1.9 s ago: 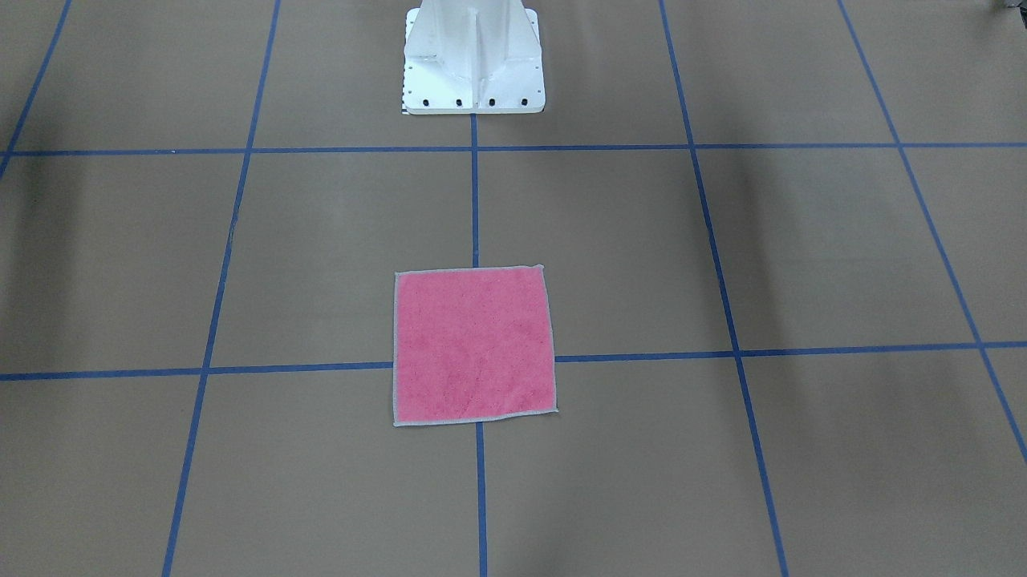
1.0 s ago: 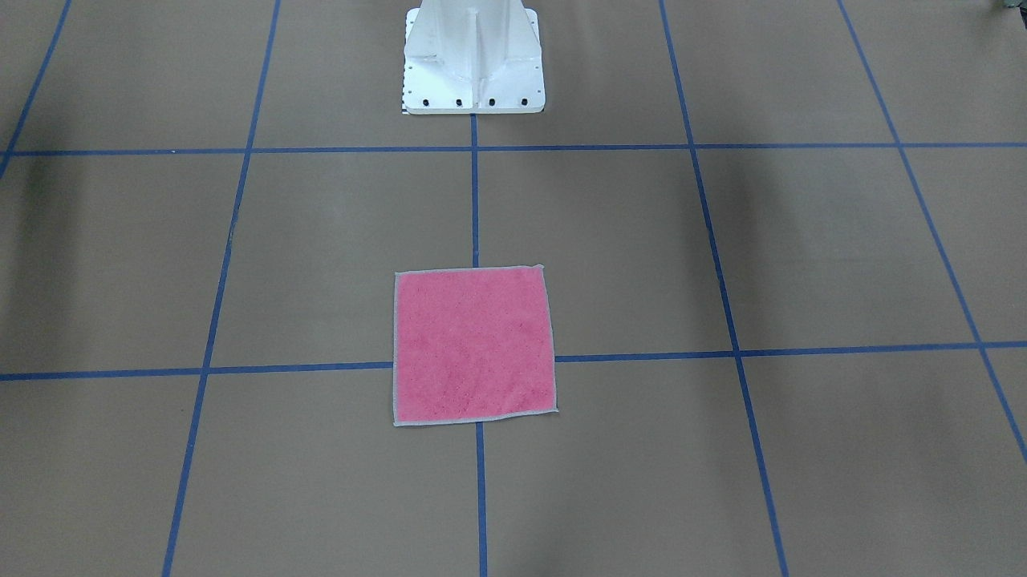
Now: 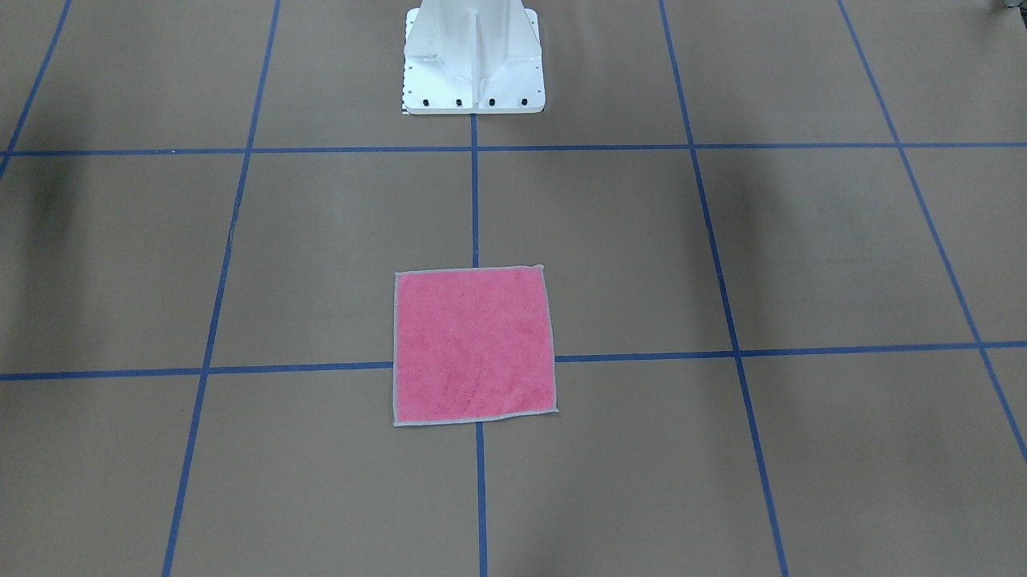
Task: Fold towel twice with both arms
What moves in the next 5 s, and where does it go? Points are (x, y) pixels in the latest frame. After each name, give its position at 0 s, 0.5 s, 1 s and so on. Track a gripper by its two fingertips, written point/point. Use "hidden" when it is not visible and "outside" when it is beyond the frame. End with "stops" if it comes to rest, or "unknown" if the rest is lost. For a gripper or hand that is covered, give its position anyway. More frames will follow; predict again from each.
robot's left gripper: outside outside/(1025, 264) (976, 293)/(920, 275) (849, 304)/(797, 293) (714, 284)/(666, 282) (615, 270)/(566, 269) (581, 275)/(533, 278) (563, 279)/(517, 287) (556, 275)/(511, 285) (550, 270)/(507, 279) (542, 269)/(502, 278)
robot's right gripper: outside outside (96, 286)/(25, 301) (220, 290)/(156, 299) (290, 283)/(229, 288) (318, 279)/(258, 285) (326, 276)/(266, 283) stops

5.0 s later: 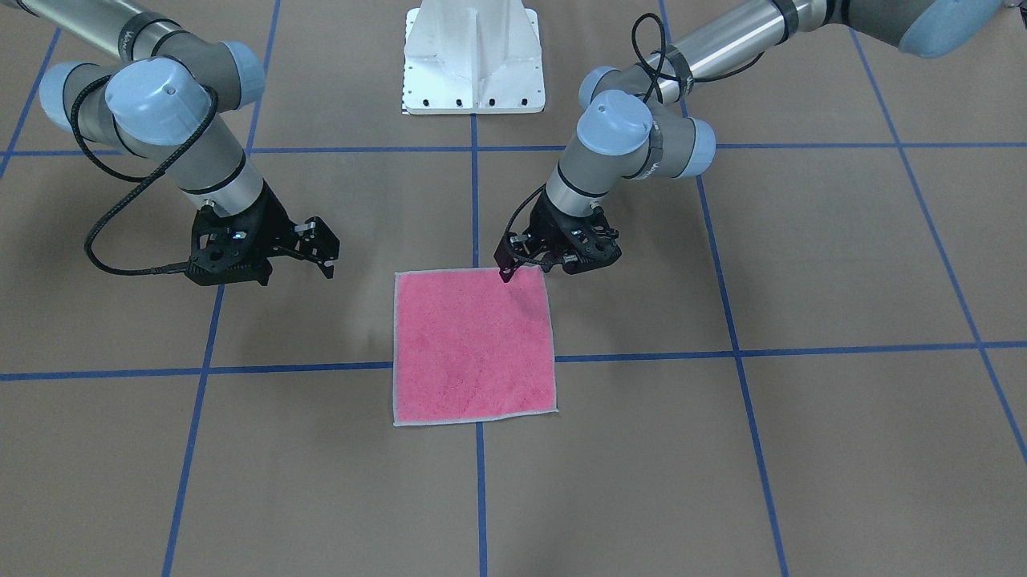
robot's left gripper: (541, 270)/(502, 279) (538, 274)/(502, 282) (534, 275)/(504, 282) (532, 274)/(504, 280) (533, 271)/(502, 277) (538, 269)/(505, 270) (544, 273)/(508, 262) (546, 277)/(516, 260) (547, 283)/(519, 266) stops

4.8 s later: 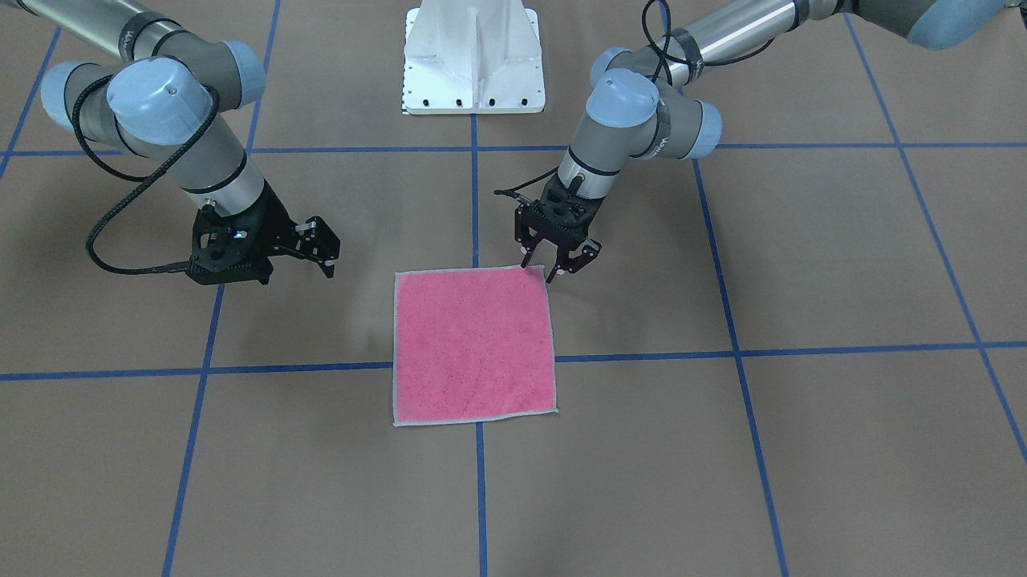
robot's left gripper: (547, 282)/(522, 267) (543, 279)/(521, 266) (542, 278)/(523, 267) (538, 276)/(525, 268) (530, 270)/(530, 270) (539, 267)/(532, 263) (553, 272)/(527, 256) stops

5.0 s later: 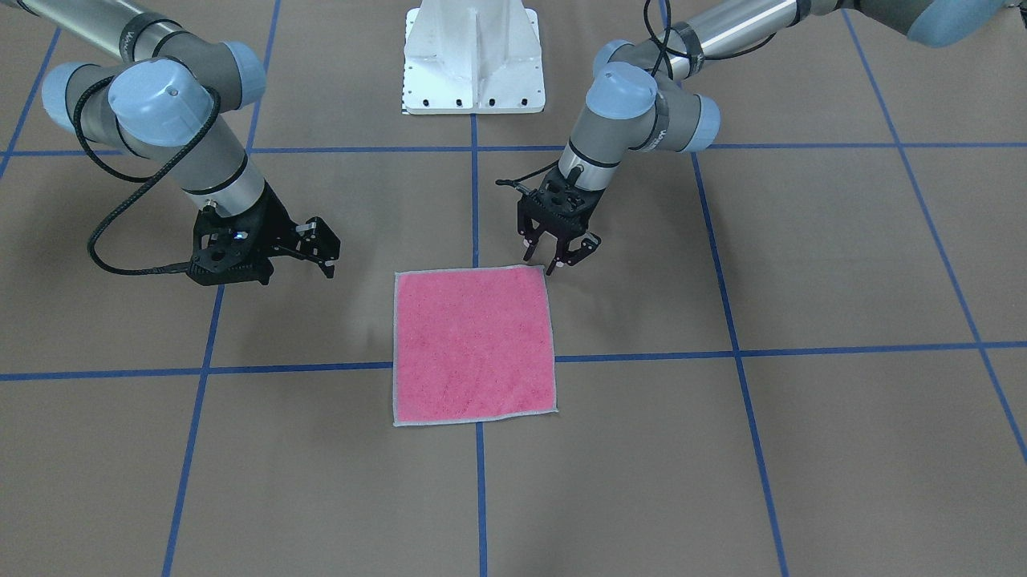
robot's right gripper: (329, 274)/(270, 281) (329, 274)/(269, 281) (329, 274)/(269, 281) (329, 274)/(269, 281) (329, 274)/(270, 280) (359, 265)/(302, 265) (418, 243)/(365, 251) (421, 246)/(380, 263) (423, 266)/(392, 283) (413, 276)/(391, 286) (410, 279)/(392, 287)

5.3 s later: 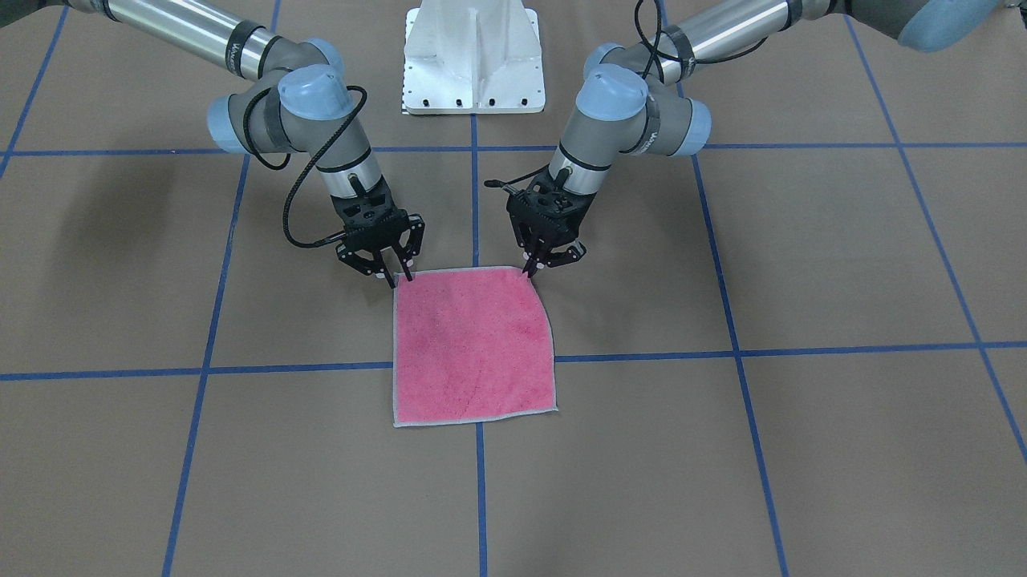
robot's right gripper: (408, 280)/(394, 286) (408, 279)/(393, 286) (413, 276)/(389, 286) (411, 277)/(393, 285) (410, 278)/(395, 284) (412, 277)/(392, 285) (411, 277)/(394, 284) (408, 278)/(396, 283) (405, 278)/(401, 279) (405, 272)/(403, 273) (405, 262)/(404, 263)

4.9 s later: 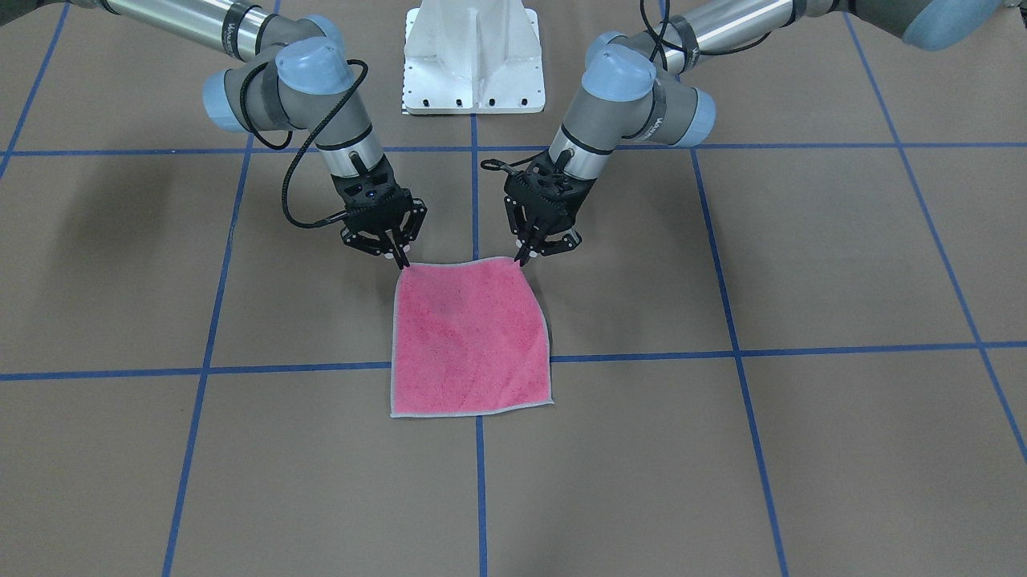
pink towel: (470, 338) (472, 324) (473, 310) (473, 308) (473, 312) (473, 318) (473, 323) (473, 328) (472, 334) (473, 340) (473, 343)
robot's left gripper: (519, 264)/(517, 263) (520, 245)/(518, 244) (524, 237)/(523, 236) (531, 245)/(530, 244) (542, 260)/(540, 259) (548, 270)/(546, 269) (543, 287)/(542, 286) (550, 303)/(548, 302) (543, 321)/(541, 320) (548, 328)/(547, 327) (554, 333)/(552, 333)
robot's right gripper: (405, 266)/(403, 267) (410, 245)/(409, 246) (416, 237)/(415, 238) (408, 247)/(407, 248) (398, 263)/(396, 264) (399, 272)/(397, 272) (398, 279)/(396, 280) (397, 290)/(395, 291) (395, 295)/(393, 296) (405, 305)/(404, 306) (406, 311)/(404, 312)

